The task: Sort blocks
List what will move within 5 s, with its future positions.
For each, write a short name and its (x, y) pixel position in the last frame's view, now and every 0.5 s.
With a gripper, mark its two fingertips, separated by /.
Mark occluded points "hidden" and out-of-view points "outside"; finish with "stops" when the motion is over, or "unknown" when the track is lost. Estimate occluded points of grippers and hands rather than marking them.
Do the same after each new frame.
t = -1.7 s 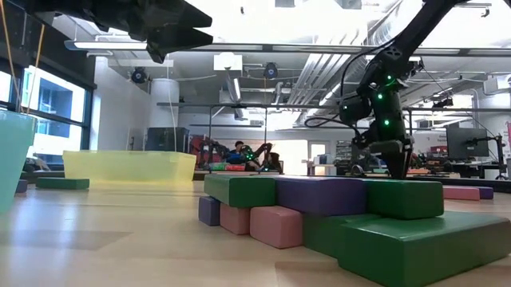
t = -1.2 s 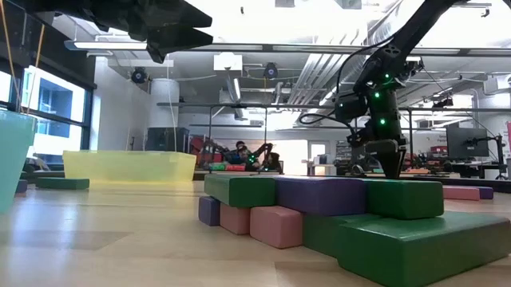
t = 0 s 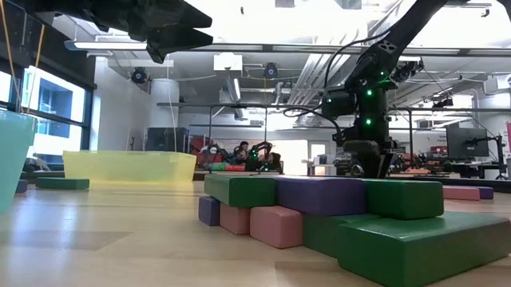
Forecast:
pink wooden block: hidden hidden hidden (303, 49) (278, 29) (253, 10) (254, 11) (202, 19) (124, 29) hidden hidden
robot's left gripper: (213, 39)/(212, 24) (213, 40)/(212, 24) (214, 36)/(213, 20) (233, 8)/outside (254, 0)/outside outside outside outside outside outside outside
robot's right gripper: (374, 190)/(381, 187) (382, 190)/(384, 189) (383, 135)/(386, 134) (306, 53)/(307, 55) (257, 1)/(259, 5) (254, 2)/(256, 7) (254, 1)/(256, 6) (260, 15)/(264, 25) (266, 28)/(269, 36) (271, 25)/(272, 34) (271, 24)/(272, 32)

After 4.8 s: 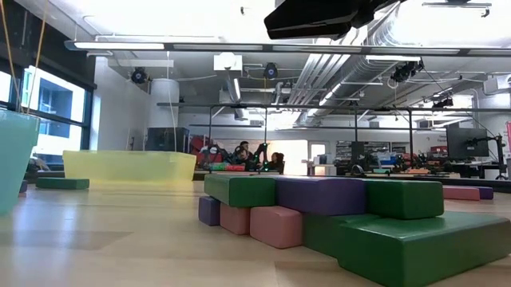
green wooden block: (62, 183) (62, 183) (62, 183) (62, 183) (62, 183) (62, 183) (68, 178) (161, 112) (161, 121) (144, 143) hidden
robot's left gripper: outside outside (142, 44)/(140, 39) (131, 119)/(130, 122) (95, 156)/(78, 162) (81, 179)/(60, 185) (88, 182)/(83, 183) (172, 111)/(169, 113) (160, 126)/(159, 127) (146, 148)/(146, 149) (148, 157)/(149, 159)
robot's right gripper: (270, 24)/(272, 32) (272, 28)/(273, 35) (342, 2)/(338, 11) (369, 27)/(364, 34) (365, 27)/(363, 34) stops

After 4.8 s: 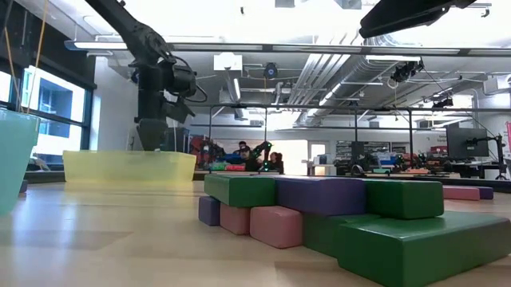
purple wooden block: (317, 195) (317, 195) (317, 195) (317, 195) (317, 195) (313, 195) (290, 191) (268, 187) (279, 194) (284, 197) (332, 149)
robot's left gripper: (149, 155)/(149, 156) (143, 151)/(146, 157) (152, 124)/(154, 129) (200, 85)/(201, 86) (218, 81)/(217, 77) (210, 91)/(210, 87) stops
robot's right gripper: (364, 26)/(362, 34) (364, 26)/(362, 34) (363, 27)/(362, 35) (349, 71)/(350, 73) (307, 77)/(306, 88) (304, 85)/(280, 108) (303, 166)/(251, 163) (258, 172)/(248, 161) (260, 163)/(275, 164) (278, 204)/(292, 200) (319, 143)/(322, 143)

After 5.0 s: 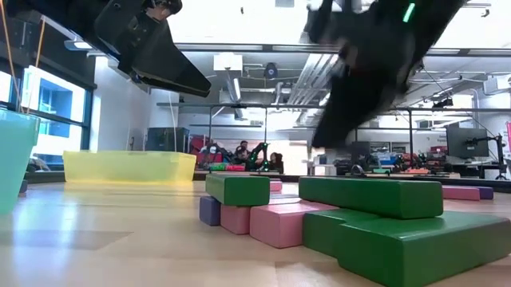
green wooden block: (238, 189) (238, 189) (238, 189) (238, 189) (238, 189) (238, 189) (238, 189) (238, 189) (238, 189) (244, 170) (251, 147)
pink plastic bucket: (509, 133) (509, 133) (509, 133) (509, 133) (500, 156) (497, 166) stops
robot's left gripper: (209, 93)/(210, 88) (209, 93)/(210, 89) (209, 100)/(210, 97) (214, 112)/(216, 110) (215, 110)/(217, 108) (216, 109)/(218, 107) (223, 96)/(212, 95) (223, 85)/(182, 76) (275, 177)/(209, 186) (248, 207)/(202, 214) (227, 174)/(209, 172)
robot's right gripper: (319, 143)/(322, 143) outside outside outside outside outside outside outside/(414, 10) outside/(419, 12) outside/(420, 21) outside/(420, 27)

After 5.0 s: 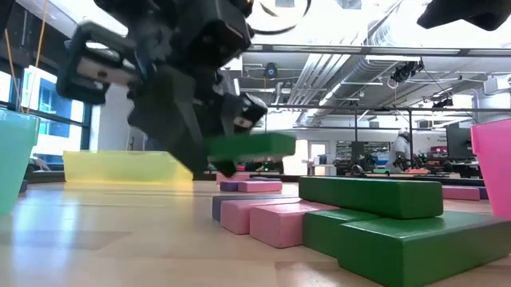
green wooden block: (251, 147) (225, 109) (166, 134) hidden hidden hidden hidden hidden hidden hidden hidden
pink wooden block: (259, 187) (259, 187) (259, 187) (259, 187) (259, 187) (259, 187) (259, 187) (258, 187) (251, 187) (242, 187) hidden
robot's left gripper: (227, 174)/(209, 172) (209, 126)/(201, 124) (150, 138)/(154, 137) (124, 169)/(129, 169) (129, 146)/(139, 146) (133, 119)/(143, 113) (163, 63)/(159, 39) (161, 40)/(152, 11) (163, 51)/(155, 27) (184, 50)/(173, 34) (225, 2)/outside
robot's right gripper: outside/(420, 27) outside/(416, 27) outside/(412, 21) outside/(409, 24) (410, 2)/(400, 34) (352, 139)/(351, 144) (286, 133)/(285, 135) (270, 184)/(268, 181) (282, 202)/(281, 201) (259, 154)/(259, 154) outside

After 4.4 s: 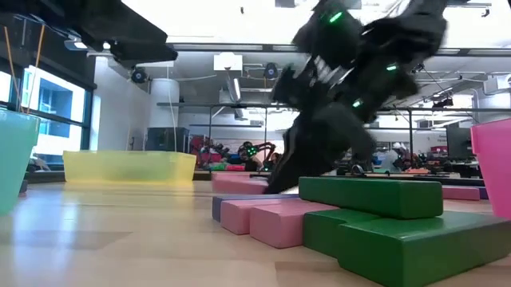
robot's left gripper: (178, 55)/(168, 39) (216, 19)/outside outside outside outside outside outside outside outside (202, 41)/(184, 17) (309, 105)/(307, 89)
robot's right gripper: (266, 185)/(265, 184) outside outside outside outside outside outside/(237, 9) outside/(237, 9) outside/(238, 18) outside/(264, 19) (391, 42)/(366, 71)

